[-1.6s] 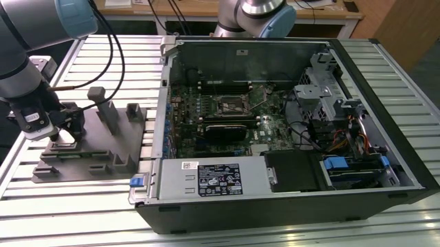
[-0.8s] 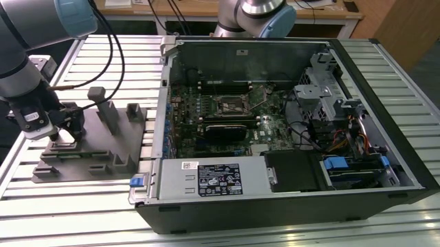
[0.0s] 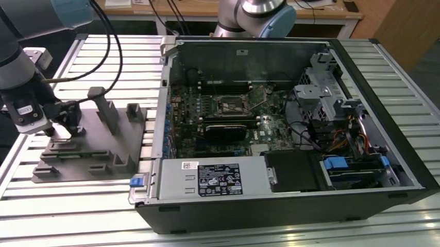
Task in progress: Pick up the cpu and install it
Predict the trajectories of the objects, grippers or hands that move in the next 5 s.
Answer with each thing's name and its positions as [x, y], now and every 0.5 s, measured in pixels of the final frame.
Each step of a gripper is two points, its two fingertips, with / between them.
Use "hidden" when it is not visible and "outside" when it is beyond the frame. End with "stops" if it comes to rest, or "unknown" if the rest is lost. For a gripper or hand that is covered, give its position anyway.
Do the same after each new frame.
silver square CPU: [61, 132] [58, 129] [55, 126] [53, 122] [50, 119] [47, 116] [45, 112] [41, 108] [36, 104] [32, 100] [28, 95]
gripper: [81, 137]/[62, 137] [79, 134]/[60, 134] [77, 131]/[57, 131] [74, 128]/[54, 128] [72, 125]/[52, 125] [70, 122]/[49, 122] [68, 119]/[46, 119] [65, 116]/[43, 116] [61, 111]/[39, 112] [58, 107]/[35, 107] [54, 102]/[31, 102]

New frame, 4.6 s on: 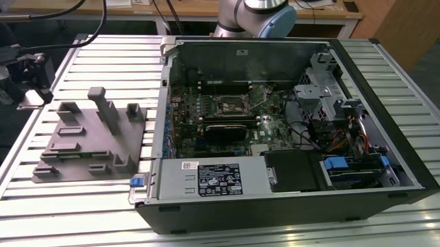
silver square CPU: [32, 99] [27, 94] [22, 88] [16, 83] [11, 76] [6, 70] [1, 63] [0, 56] hidden hidden hidden
gripper: [57, 106]/[34, 106] [54, 101]/[30, 101] [49, 96]/[25, 96] [46, 91]/[21, 91] [42, 86]/[16, 86] [37, 80]/[11, 79] [32, 73]/[5, 73] [28, 68]/outside [23, 62]/outside [19, 56]/outside [15, 50]/outside

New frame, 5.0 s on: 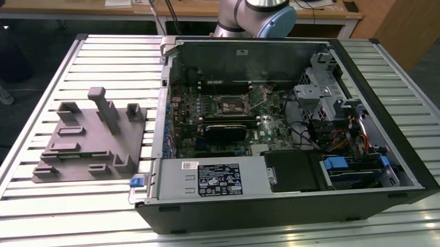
silver square CPU: hidden hidden hidden hidden [4, 34] [14, 34] [41, 35] [61, 35] [76, 36] [90, 36] [103, 37]
gripper: [15, 50]/outside [13, 48]/outside [16, 48]/outside [26, 48]/outside [38, 49]/[8, 48] [50, 49]/[21, 48] [76, 49]/[47, 49] [90, 49]/[61, 49] [103, 49]/[74, 49] [116, 49]/[88, 49] [129, 50]/[101, 49]

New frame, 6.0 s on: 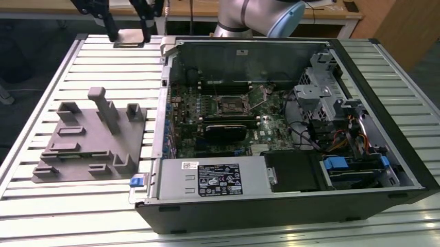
silver square CPU: [130, 38] [139, 38] [151, 40] [163, 42] [170, 45] [179, 49] [188, 52] [196, 55] [203, 59] [209, 62] [215, 66]
gripper: [151, 50]/[124, 50] [162, 51]/[135, 50] [172, 51]/[145, 51] [180, 53]/[154, 53] [187, 56]/[161, 56] [195, 59]/[169, 59] [203, 62]/[178, 62] [210, 66]/[186, 65] [217, 69]/[193, 68] [223, 71]/[199, 71] [227, 75]/[204, 75]

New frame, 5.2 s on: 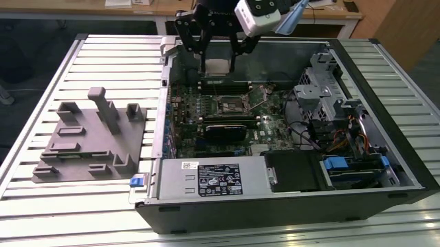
silver square CPU: [217, 67] [220, 71] [223, 75] [223, 78] [224, 79] [225, 81] [226, 83] [226, 85] [227, 87] [227, 89] [228, 90]
gripper: [229, 76]/[206, 76] [232, 80]/[210, 79] [234, 83]/[212, 83] [234, 85]/[213, 85] [235, 86]/[214, 86] [235, 87]/[215, 87] [236, 89]/[216, 89] [236, 92]/[216, 92] [236, 94]/[217, 93] [236, 95]/[217, 95] [237, 97]/[218, 97]

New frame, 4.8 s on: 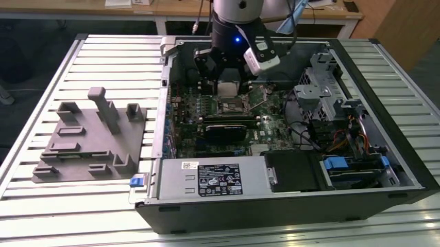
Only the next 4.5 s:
silver square CPU: [228, 90] [229, 91] [231, 92] [233, 92] [234, 91] stops
gripper: [237, 96]/[218, 96] [238, 98]/[219, 98] [240, 98]/[222, 98] [241, 97]/[223, 97] [242, 96]/[225, 96] stops

